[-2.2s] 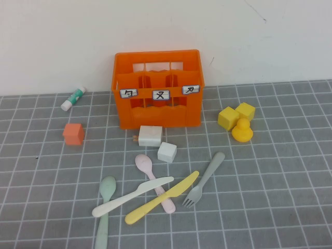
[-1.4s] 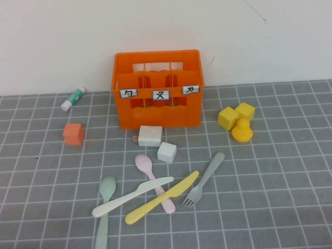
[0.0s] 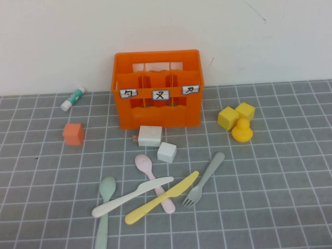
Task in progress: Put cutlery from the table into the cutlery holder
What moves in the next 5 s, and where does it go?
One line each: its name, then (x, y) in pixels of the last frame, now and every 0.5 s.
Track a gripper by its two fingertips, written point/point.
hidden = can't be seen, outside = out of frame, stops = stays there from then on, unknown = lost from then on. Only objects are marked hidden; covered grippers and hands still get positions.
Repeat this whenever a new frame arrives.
white plastic knife: (133, 196) (133, 196) (133, 196) (133, 196) (133, 196) (131, 196) (128, 197) (126, 115) (129, 65) (145, 60) (163, 62)
robot's left gripper: outside outside (53, 223)/(53, 223) (76, 218)/(80, 224) (126, 188)/(137, 205) (135, 197)/(144, 214) (138, 204)/(140, 209) (132, 129)/(137, 133) (141, 67)/(147, 68) (167, 55)/(172, 55) (200, 46)/(205, 46)

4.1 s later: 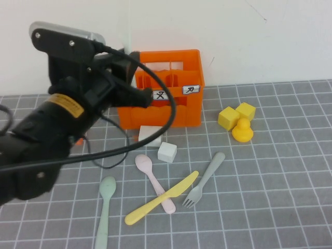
white plastic knife: (130, 58) (148, 60) (167, 63) (186, 65) (193, 88) (192, 92) stops
robot's left gripper: (144, 58)/(150, 59) (176, 51)/(181, 51) (202, 46)/(207, 46) (193, 59)/(207, 60) (171, 31)/(184, 35) (111, 129)/(112, 129) (94, 189)/(94, 189) (92, 229)/(92, 229) (113, 232)/(113, 232) (101, 233)/(101, 233) (103, 217)/(123, 217)

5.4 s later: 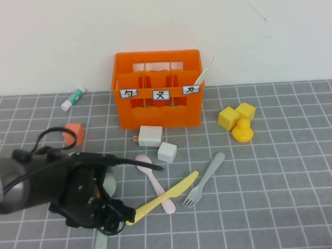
mint green spoon: (105, 214) (109, 171) (113, 129) (117, 91) (120, 76) (123, 60) (127, 59) (131, 85) stops
robot's left gripper: (101, 226)/(122, 228) (107, 226)/(115, 228) (111, 177)/(119, 179) (129, 95)/(137, 98) (108, 56)/(115, 56) (127, 50)/(134, 50) (132, 67)/(144, 67) (113, 21)/(119, 22) (56, 88)/(56, 88) (21, 183)/(21, 183) outside

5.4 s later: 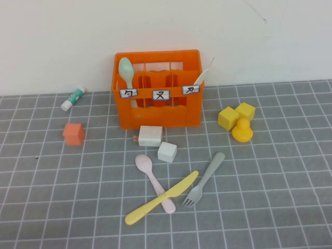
robot's right gripper: outside outside outside outside outside outside outside (268, 120)/(268, 118) (187, 166)/(186, 164) (152, 213)/(144, 190) (155, 217)/(148, 196)

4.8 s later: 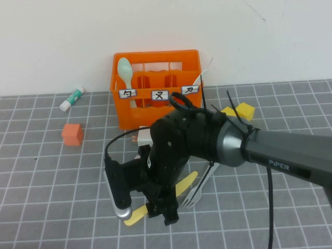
yellow plastic knife: (162, 198) (172, 209) (167, 211) (154, 181) (163, 124) (172, 66) (170, 58) (172, 64) (189, 64) (170, 27) (201, 27)
robot's right gripper: (152, 212)/(144, 190) (156, 216)/(153, 205) (163, 215)/(162, 207) (123, 171)/(123, 165) (119, 77)/(122, 67) (162, 55)/(167, 47) (164, 54)/(170, 47) (152, 72)/(157, 65) (188, 38)/(195, 36) (172, 10)/(179, 8) (204, 9)/(211, 9)

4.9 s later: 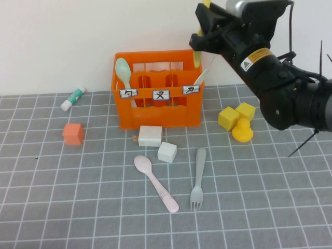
yellow plastic knife: (202, 26) (197, 30) (186, 43) (183, 36) (181, 65) (179, 98) (179, 98) (179, 98) (179, 98) hidden (179, 98)
robot's right gripper: (202, 11)/(209, 10) (196, 20)/(203, 20) (185, 30)/(194, 29) (180, 16)/(189, 13) (187, 34)/(200, 30) (170, 15)/(178, 7) (180, 52)/(181, 52) (171, 57)/(171, 56) (158, 68)/(158, 67) (161, 98)/(161, 97) (185, 160)/(185, 159)

